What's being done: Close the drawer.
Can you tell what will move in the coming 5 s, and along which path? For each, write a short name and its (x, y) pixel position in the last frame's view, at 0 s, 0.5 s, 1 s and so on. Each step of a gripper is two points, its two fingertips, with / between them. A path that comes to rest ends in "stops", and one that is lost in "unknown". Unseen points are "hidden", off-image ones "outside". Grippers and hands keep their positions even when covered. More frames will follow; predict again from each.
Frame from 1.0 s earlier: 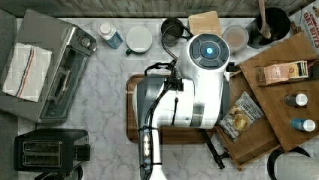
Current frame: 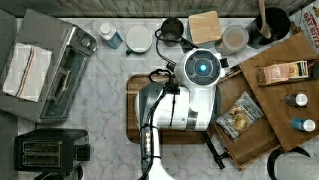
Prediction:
wooden drawer with black handle: (238, 119) (238, 119) (238, 119) (238, 119) (238, 119) (238, 119) (238, 119) (238, 119) (246, 115) (260, 107) (276, 99)
gripper: (185, 78)/(181, 75) (180, 100)/(175, 99) (178, 117)/(174, 117) (178, 120)/(174, 121) (182, 116)/(179, 118) (184, 127)/(180, 128) (188, 137)/(185, 139) (196, 146)/(193, 147) (209, 139)/(206, 141) (227, 122)/(223, 124) (245, 112)/(242, 114)

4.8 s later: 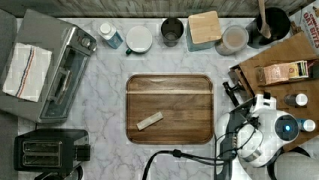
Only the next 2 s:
gripper: (241, 115)/(238, 117) (246, 111)/(243, 113) stops

